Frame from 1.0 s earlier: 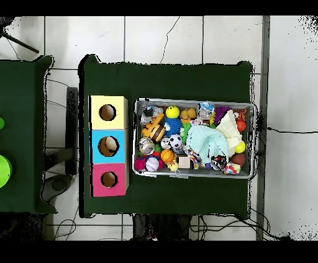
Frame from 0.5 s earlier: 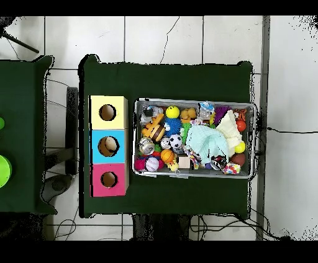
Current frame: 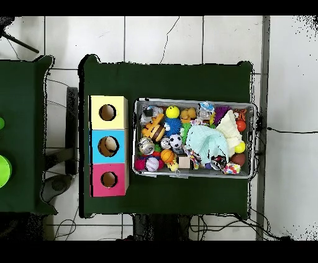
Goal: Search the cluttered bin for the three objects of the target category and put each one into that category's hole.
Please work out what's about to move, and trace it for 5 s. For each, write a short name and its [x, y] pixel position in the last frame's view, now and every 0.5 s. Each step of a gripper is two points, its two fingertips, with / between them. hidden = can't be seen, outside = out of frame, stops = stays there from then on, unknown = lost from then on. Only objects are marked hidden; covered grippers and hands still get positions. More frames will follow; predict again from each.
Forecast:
gripper: [140, 235]/[140, 235] [140, 237]/[140, 237] [142, 224]/[142, 224] [145, 211]/[145, 211] [145, 211]/[145, 211] [148, 218]/[148, 218] [146, 221]/[146, 221] [142, 220]/[142, 220] [141, 215]/[141, 215] [141, 211]/[141, 211] [136, 212]/[136, 212]

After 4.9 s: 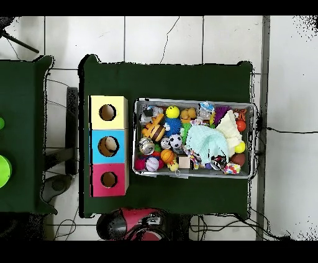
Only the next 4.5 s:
gripper: [136, 211]/[136, 211] [140, 225]/[140, 225] [145, 247]/[145, 247] [168, 234]/[168, 234] [191, 219]/[191, 219] [197, 204]/[197, 204] [199, 192]/[199, 192] [204, 178]/[204, 178] [210, 165]/[210, 165] [211, 149]/[211, 149]

